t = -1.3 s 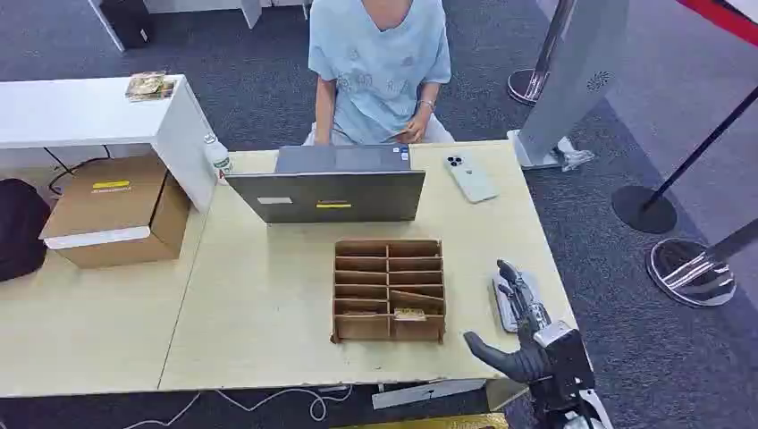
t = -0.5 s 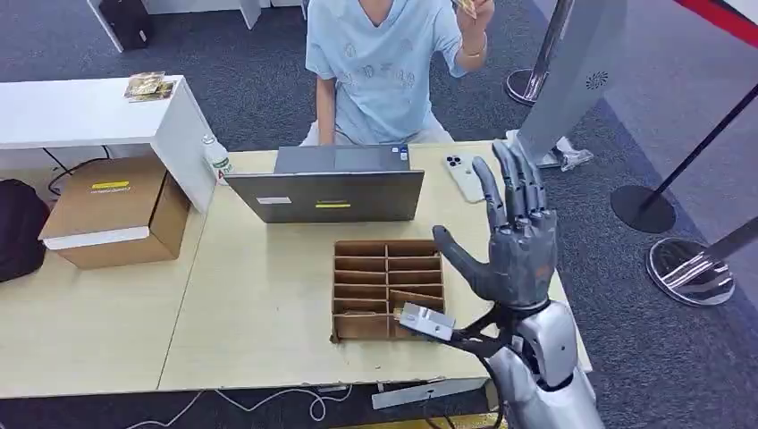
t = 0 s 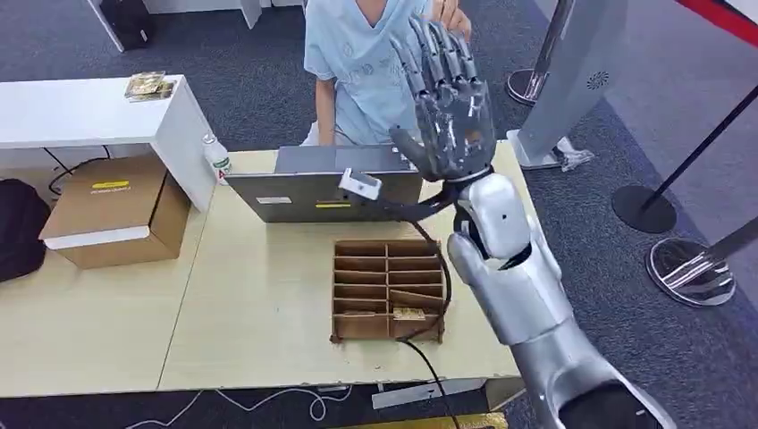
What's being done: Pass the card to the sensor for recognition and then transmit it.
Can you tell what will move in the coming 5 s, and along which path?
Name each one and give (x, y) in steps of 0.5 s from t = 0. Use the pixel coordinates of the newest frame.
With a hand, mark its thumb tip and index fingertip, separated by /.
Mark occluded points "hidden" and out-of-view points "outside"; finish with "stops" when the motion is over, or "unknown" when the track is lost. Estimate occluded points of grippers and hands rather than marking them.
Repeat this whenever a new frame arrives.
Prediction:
gold card: hidden hidden hidden hidden (438, 54) (455, 79) (488, 154) (536, 225) (551, 262) (542, 281) (533, 297)
robot hand: (393, 129)/(393, 38) (404, 110)/(406, 40) (414, 90)/(418, 43) (424, 71)/(431, 45) (433, 61)/(441, 42) (453, 80)/(466, 62) (491, 151)/(504, 136) (539, 222)/(550, 208) (553, 259)/(563, 246) (542, 279)/(555, 265) (532, 295)/(547, 282)
human hand on the right: (438, 9)/(443, 0) (437, 24)/(442, 15) (435, 39)/(441, 30) (434, 53)/(441, 45) (434, 54)/(441, 45) (421, 51)/(427, 40) (399, 82)/(400, 76) (396, 142)/(393, 152) outside outside outside

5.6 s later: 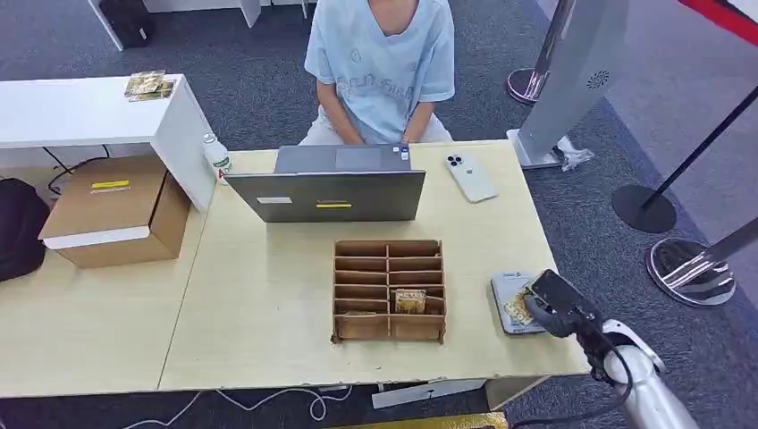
gold card: (528, 302) (534, 287) (548, 248) (542, 190) (444, 112) hidden hidden hidden (474, 45) (470, 47) (463, 56)
robot hand: (527, 297)/(541, 286) (534, 282)/(546, 270) (550, 244)/(559, 233) (542, 190)/(548, 177) (447, 123)/(438, 104) outside outside outside (475, 49)/(475, 31) (473, 50)/(470, 32) (465, 56)/(455, 24)

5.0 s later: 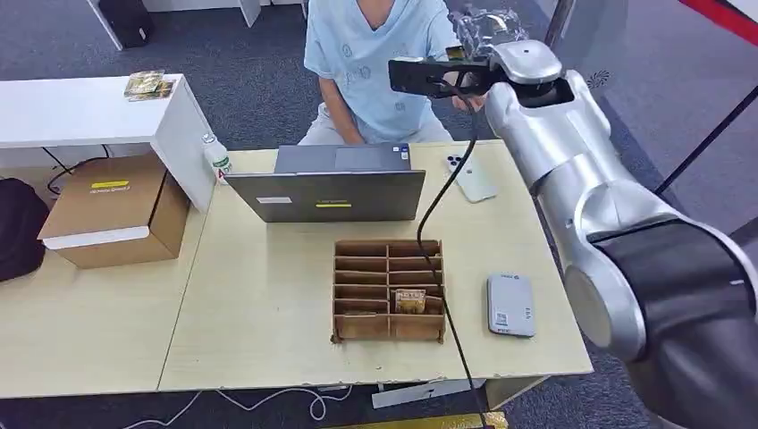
gold card: (463, 56) (465, 65) (466, 73) (460, 79) (431, 72) hidden hidden hidden hidden hidden hidden
robot hand: (465, 56)/(455, 24) (482, 82)/(495, 25) (498, 107)/(534, 25) (513, 161)/(567, 61) (512, 296)/(565, 201) (489, 301)/(539, 208) (466, 306)/(512, 215) (468, 301)/(526, 215) (477, 308)/(541, 227) (478, 307)/(540, 229) (473, 293)/(522, 224)
human hand on the right: (451, 71)/(467, 77) (453, 75)/(467, 82) (455, 79)/(468, 87) (455, 82)/(465, 91) (448, 81)/(449, 88) outside outside outside outside outside outside

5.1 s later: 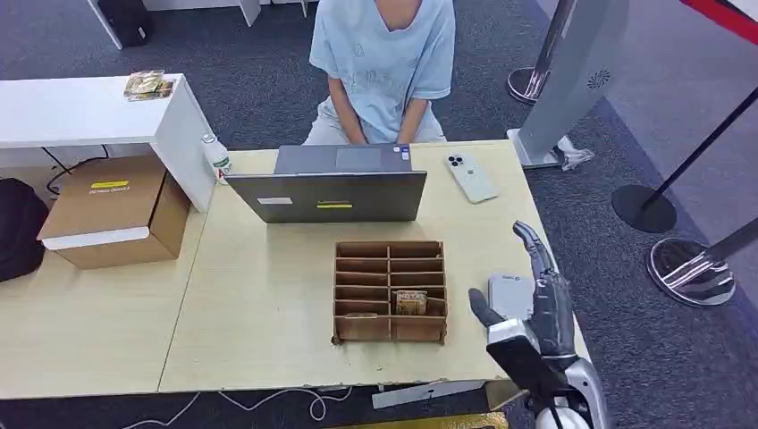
robot hand: (473, 290)/(518, 223) (455, 309)/(495, 232) (447, 308)/(465, 244) (445, 311)/(463, 245) (442, 313)/(458, 249) (440, 313)/(453, 256) (440, 312)/(448, 265) (430, 317)/(436, 273) (424, 313)/(429, 272) (421, 316)/(425, 265) (411, 321)/(412, 278)

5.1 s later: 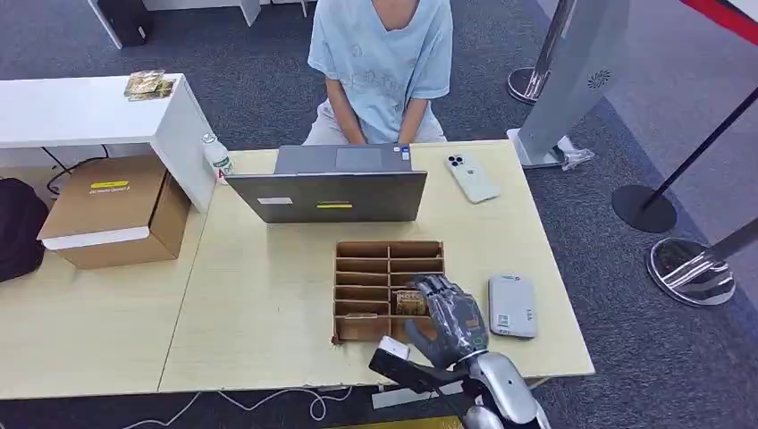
robot hand: (409, 322)/(409, 282) (404, 324)/(402, 288) (401, 325)/(398, 289) (401, 324)/(397, 291) (402, 317)/(398, 297) (401, 311)/(402, 303) (401, 311)/(402, 303) (404, 312)/(405, 304) (407, 316)/(409, 291) (407, 322)/(411, 269) (412, 321)/(416, 266)

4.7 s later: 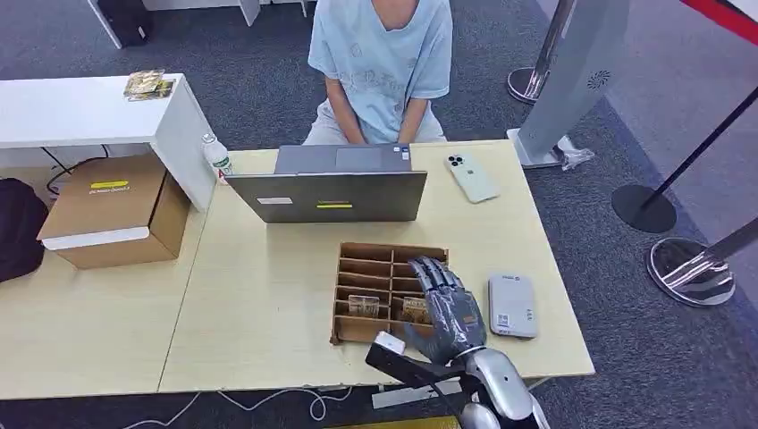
robot hand: (407, 325)/(412, 261) (416, 319)/(419, 269) (422, 316)/(423, 280) (423, 316)/(423, 282) (424, 316)/(422, 286) (422, 317)/(420, 288) (416, 318)/(416, 288) (414, 317)/(411, 295) (415, 312)/(413, 302) (414, 311)/(412, 303) (410, 323)/(413, 270)

